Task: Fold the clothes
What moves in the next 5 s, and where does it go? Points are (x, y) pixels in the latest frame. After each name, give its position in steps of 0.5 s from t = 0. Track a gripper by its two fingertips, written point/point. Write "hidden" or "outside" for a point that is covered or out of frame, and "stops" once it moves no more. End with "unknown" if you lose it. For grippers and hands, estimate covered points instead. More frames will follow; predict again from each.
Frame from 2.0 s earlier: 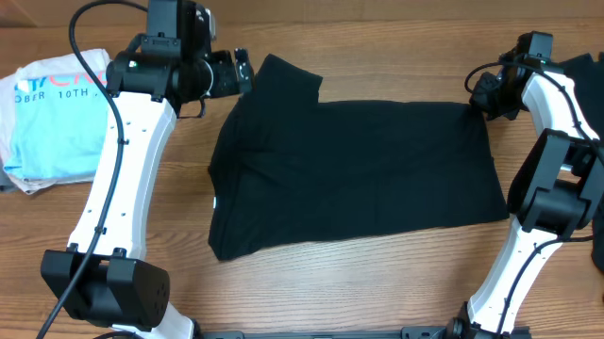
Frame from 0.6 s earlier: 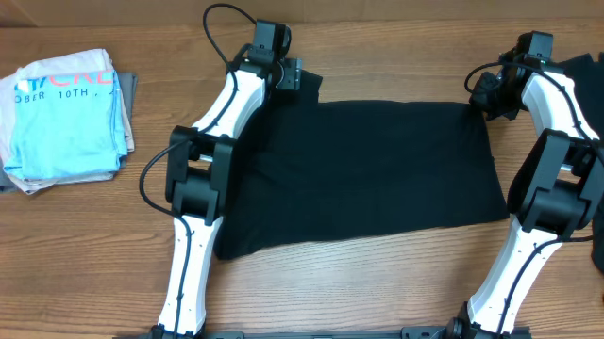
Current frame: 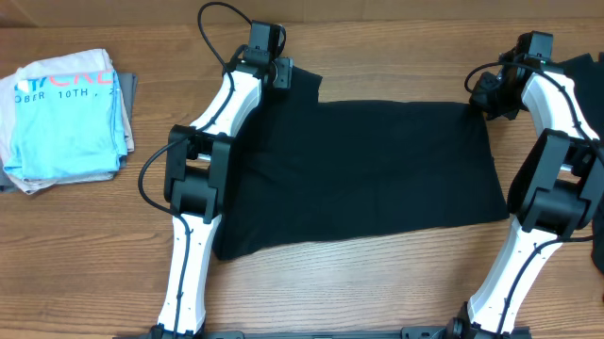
black t-shirt: (347, 164) (347, 163) (347, 161) (347, 161) (347, 161) (349, 163) (351, 165) (352, 168) (351, 180) (352, 193) (353, 196)
robot's left gripper: (258, 68)/(283, 70) (264, 71)/(266, 71) (254, 74)/(259, 74) (252, 73)/(261, 74) (256, 75)/(256, 75) (242, 67)/(242, 67) (238, 81)/(238, 81) (242, 93)/(242, 93) (240, 110)/(240, 110) (232, 175)/(233, 175) (233, 201)/(234, 201)
robot's right gripper: (476, 105)/(476, 105) (476, 105)/(476, 105) (471, 96)/(484, 102) (472, 97)/(479, 100) (474, 99)/(474, 99) (475, 103)/(475, 103) (475, 101)/(475, 101) (475, 119)/(475, 119) (482, 138)/(482, 138) (497, 165)/(497, 165) (492, 188)/(492, 188)

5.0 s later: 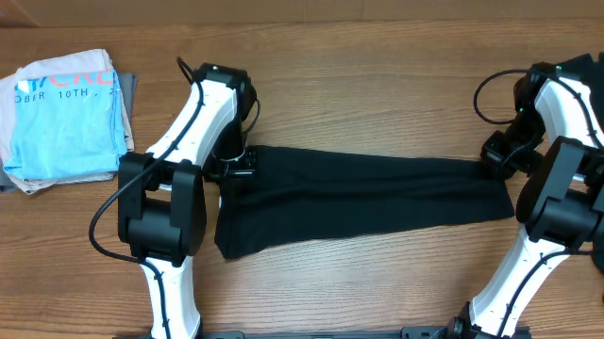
black t-shirt: (353, 196) (353, 202) (353, 204) (353, 204) (353, 204) (350, 202) (338, 190) (338, 190) (338, 190) (334, 176) (329, 172)
robot's left gripper: (233, 200)/(234, 200) (231, 226)/(231, 226) (216, 234)/(241, 233) (237, 177)/(244, 176) (253, 198)/(253, 198) (249, 197)/(249, 197) (230, 148)/(230, 148) (213, 117)/(213, 117) (265, 183)/(265, 183) (265, 176)/(265, 176) (261, 157)/(262, 157)
robot's right gripper: (492, 187)/(492, 187) (493, 202)/(493, 202) (487, 202)/(503, 211) (493, 144)/(535, 170) (498, 116)/(536, 143) (503, 96)/(539, 124) stops

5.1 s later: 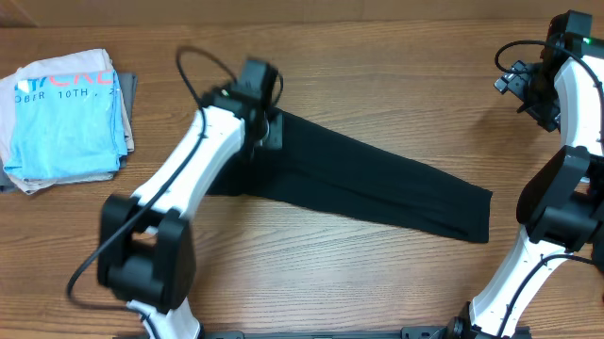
black t-shirt: (328, 171) (328, 171) (328, 171) (330, 169) (334, 162) stops
robot's left gripper: (263, 137)/(266, 137) (213, 97)/(265, 94) stops
robot's right gripper: (503, 96)/(539, 124) (488, 148)/(489, 149) (442, 186)/(442, 186) (436, 195)/(436, 195) (434, 153)/(434, 153) (444, 144)/(445, 144) (448, 170)/(448, 170) (455, 188)/(455, 188) (460, 199)/(460, 199) (416, 138)/(416, 138) (394, 150)/(394, 150)

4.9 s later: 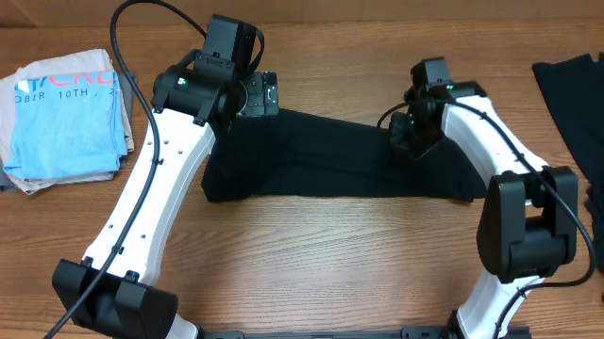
robot's right gripper: (395, 149)/(395, 149) (391, 163)/(391, 163) (391, 188)/(391, 188) (392, 205)/(392, 205) (372, 209)/(376, 210) (353, 174)/(370, 173) (326, 181)/(333, 173) (323, 182)/(331, 173) (321, 187)/(324, 184) (312, 194)/(318, 188) (306, 192)/(311, 187)

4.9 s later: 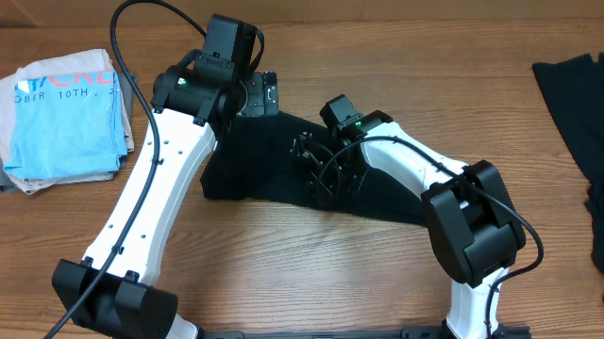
robot's right gripper: (308, 196)/(313, 191) (300, 178)/(309, 169) (299, 178)/(309, 168) (300, 176)/(310, 166) (304, 177)/(310, 171) (308, 175)/(308, 174) (310, 181)/(310, 181) (298, 190)/(300, 189) (287, 204)/(302, 194) (283, 206)/(299, 196) (319, 183)/(330, 178)

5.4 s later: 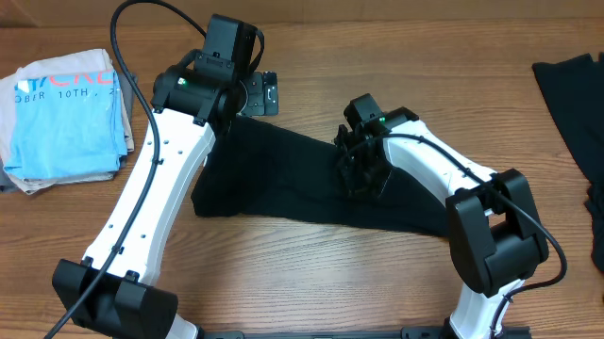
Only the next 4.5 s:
robot's right gripper: (350, 193)/(350, 193) (366, 211)/(366, 211) (375, 217)/(375, 216) (381, 225)/(381, 225) (393, 230)/(393, 230) (369, 191)/(369, 191) (349, 186)/(350, 186) (345, 192)/(345, 192) (339, 168)/(339, 168) (357, 153)/(358, 153)

